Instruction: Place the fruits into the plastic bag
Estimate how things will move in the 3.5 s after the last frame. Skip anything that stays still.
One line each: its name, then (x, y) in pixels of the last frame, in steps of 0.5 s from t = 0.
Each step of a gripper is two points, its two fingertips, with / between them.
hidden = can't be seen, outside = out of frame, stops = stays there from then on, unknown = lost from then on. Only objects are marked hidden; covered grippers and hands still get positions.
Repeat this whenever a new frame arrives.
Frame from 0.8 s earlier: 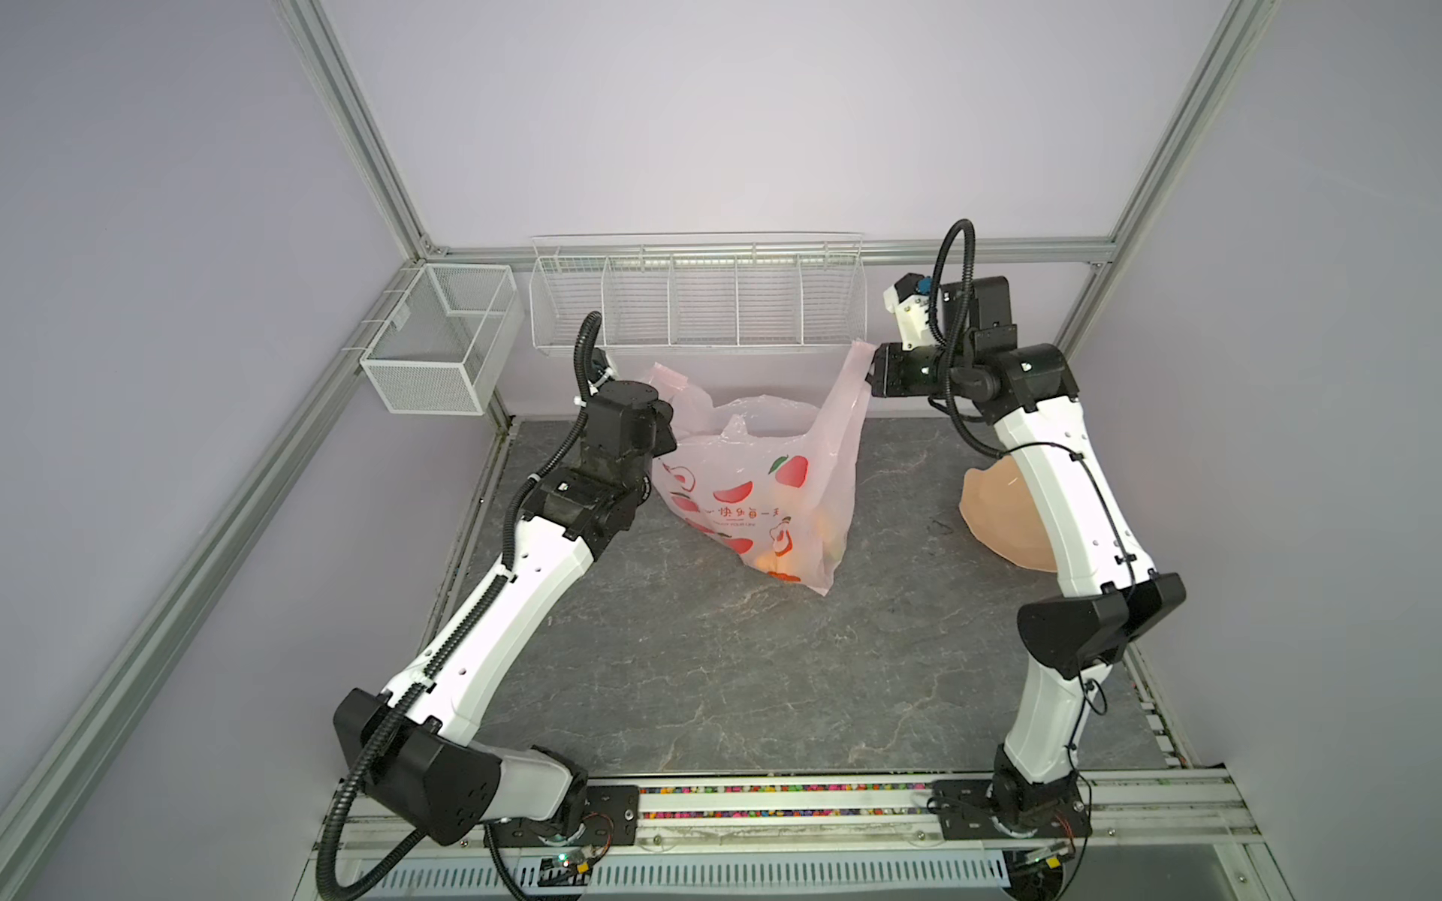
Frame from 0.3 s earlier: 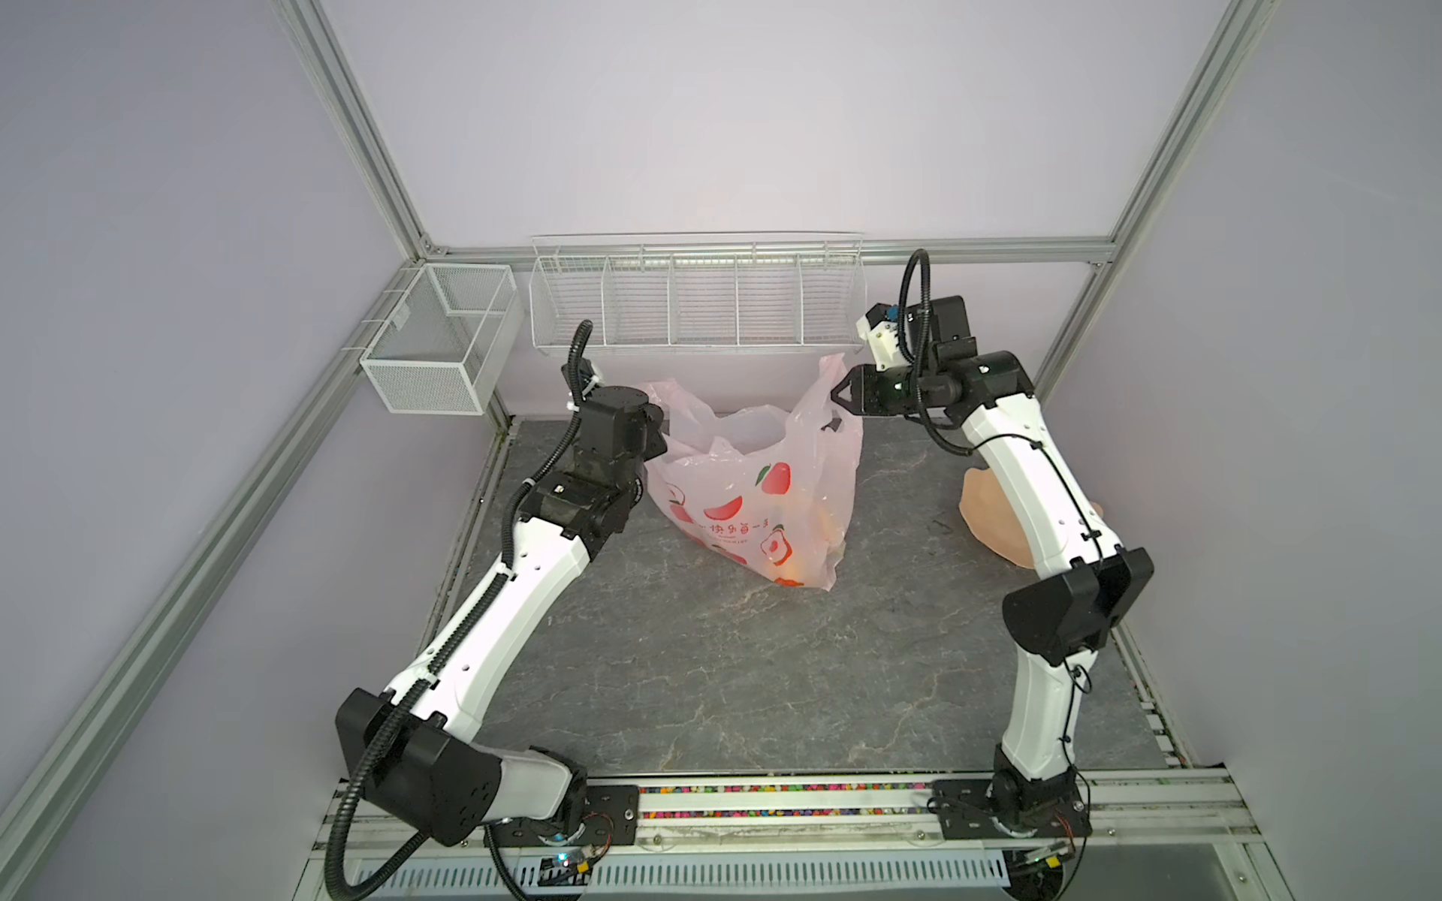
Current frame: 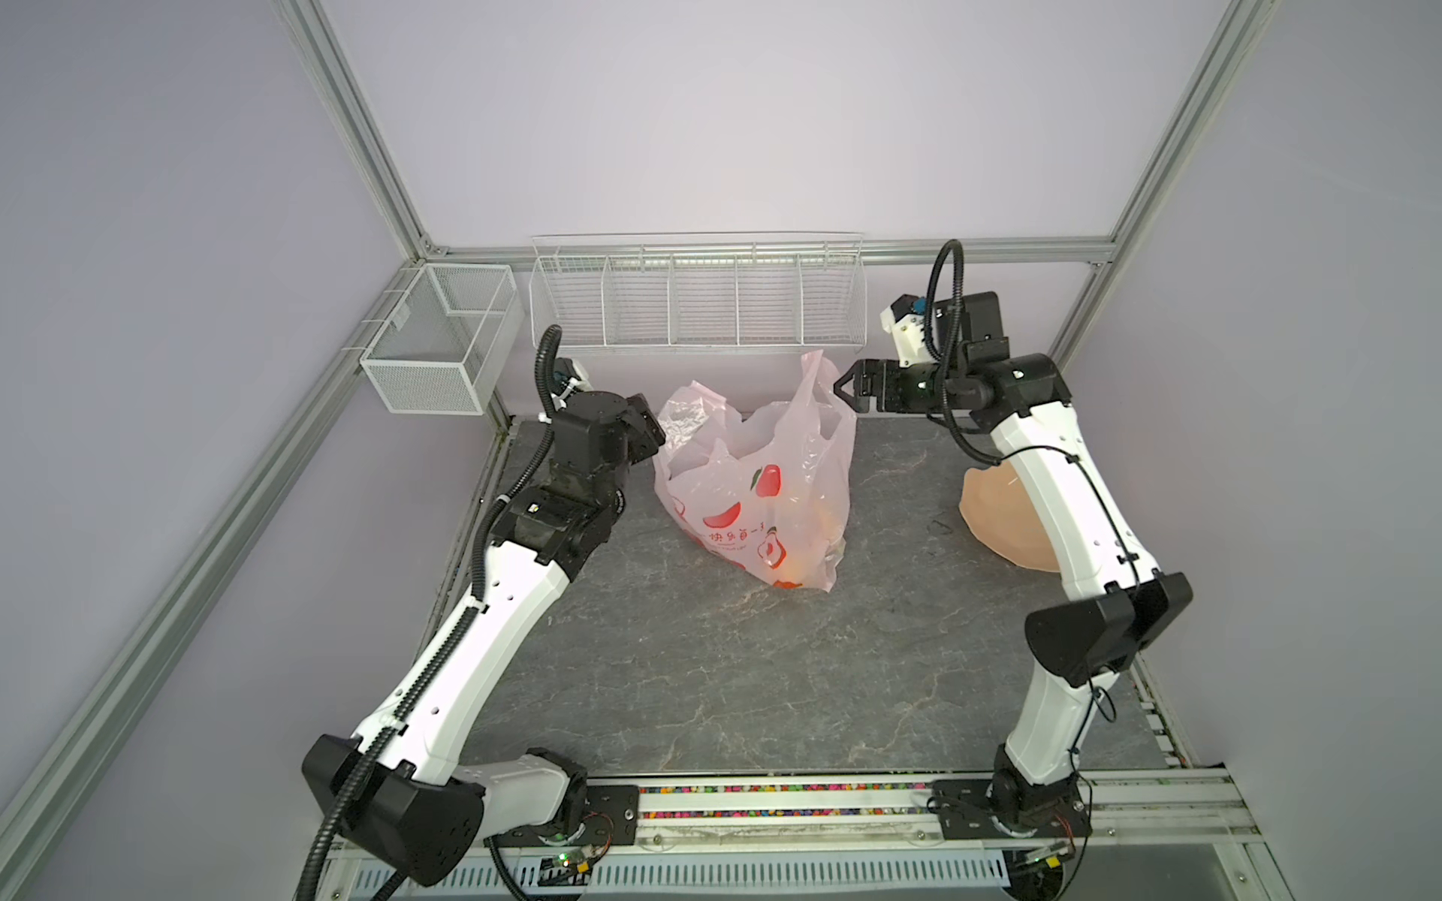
robot's left gripper: (597, 422)/(641, 401) (570, 425)/(632, 402) (566, 461)/(634, 446) (558, 552)/(623, 541) (541, 571)/(602, 557) (537, 566)/(593, 553) (546, 527)/(601, 519) unknown
robot's right gripper: (837, 387)/(883, 390) (942, 411)/(996, 420) (952, 509)/(1006, 520) (946, 571)/(999, 578) (947, 568)/(1000, 572) (937, 555)/(988, 554) (944, 526)/(994, 529) unknown

